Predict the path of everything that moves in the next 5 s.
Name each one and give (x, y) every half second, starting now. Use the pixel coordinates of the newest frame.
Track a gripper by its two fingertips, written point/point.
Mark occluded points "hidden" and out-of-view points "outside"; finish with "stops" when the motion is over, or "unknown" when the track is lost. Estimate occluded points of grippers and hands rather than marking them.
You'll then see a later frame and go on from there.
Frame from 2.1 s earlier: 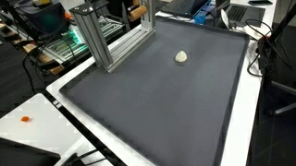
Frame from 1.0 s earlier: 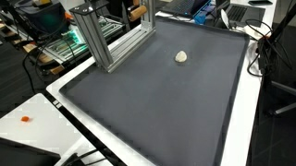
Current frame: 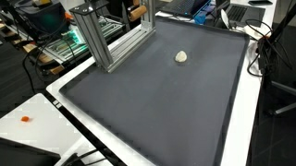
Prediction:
wooden dough roller: (136, 8) (136, 8) (137, 8) (137, 8) (139, 7) (152, 7) (165, 7) (175, 9) (178, 17) (180, 24) (181, 32)

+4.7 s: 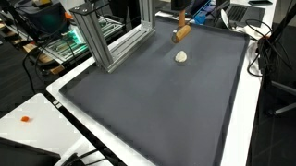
wooden dough roller: (181, 28) (180, 36) (180, 42) (182, 44) (183, 46) (184, 47) (185, 48) (185, 49) (184, 49) stops
black robot gripper: (178, 9)/(185, 6) (178, 19)/(185, 15) (178, 26)/(186, 22) (180, 28)/(188, 25) (181, 31)/(189, 28) (182, 33)/(190, 29) (182, 34)/(191, 30) (182, 34)/(191, 31) (181, 33)/(189, 29) (179, 32)/(187, 28) (177, 32)/(185, 28)

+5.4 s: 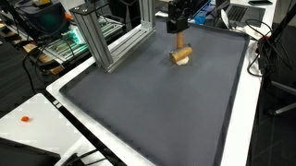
wooden dough roller: (181, 48) (179, 47) (177, 46) (173, 45) (175, 46) (178, 47) (178, 48) (181, 47) (182, 49) (185, 51) (188, 53)
white dough: (182, 59) (181, 59) (181, 59) (181, 59) (182, 60) (184, 60) (184, 60) (184, 61) (185, 62) (189, 64) (191, 66)
black robot gripper: (175, 31)/(184, 28) (174, 30)/(182, 27) (171, 30)/(180, 26) (170, 30)/(178, 27) (172, 31)/(180, 28) (175, 33)/(183, 30) (177, 36)/(186, 32) (180, 35)/(188, 31) (182, 37)/(190, 33) (185, 39)/(194, 36) (188, 41)/(197, 37)

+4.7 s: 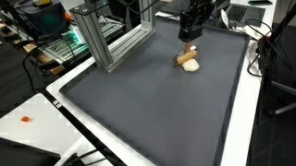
wooden dough roller: (186, 52) (190, 53) (193, 55) (195, 56) (196, 56) (197, 57) (193, 56) (194, 56) (201, 58) (203, 59) (203, 60)
white dough: (190, 65) (192, 66) (194, 68) (196, 69) (196, 69) (196, 69) (196, 69) (197, 70) (199, 71) stops
black robot gripper: (186, 40)/(195, 36) (189, 41)/(198, 37) (191, 42)/(200, 38) (193, 43)/(203, 39) (194, 43)/(204, 40) (196, 44)/(205, 40) (192, 44)/(201, 40) (193, 44)/(203, 41) (199, 45)/(209, 41) (202, 46)/(211, 42) (202, 46)/(211, 43)

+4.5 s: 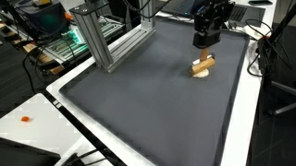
wooden dough roller: (203, 59) (203, 60) (204, 60) (204, 61) (198, 57) (191, 54) (191, 55) (191, 55) (191, 53) (190, 52) (191, 43)
black robot gripper: (202, 46)/(211, 42) (202, 46)/(211, 43) (202, 47)/(212, 43) (202, 47)/(211, 43) (196, 45)/(206, 41) (191, 43)/(200, 39) (191, 43)/(201, 39) (191, 43)/(201, 39) (191, 41)/(200, 37) (190, 39)/(200, 36) (191, 27)/(200, 24)

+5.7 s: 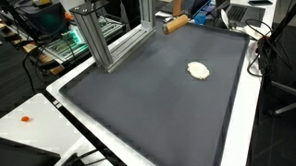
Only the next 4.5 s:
wooden dough roller: (176, 17) (160, 9) (152, 7) (146, 4) (140, 4) (137, 5) (137, 7) stops

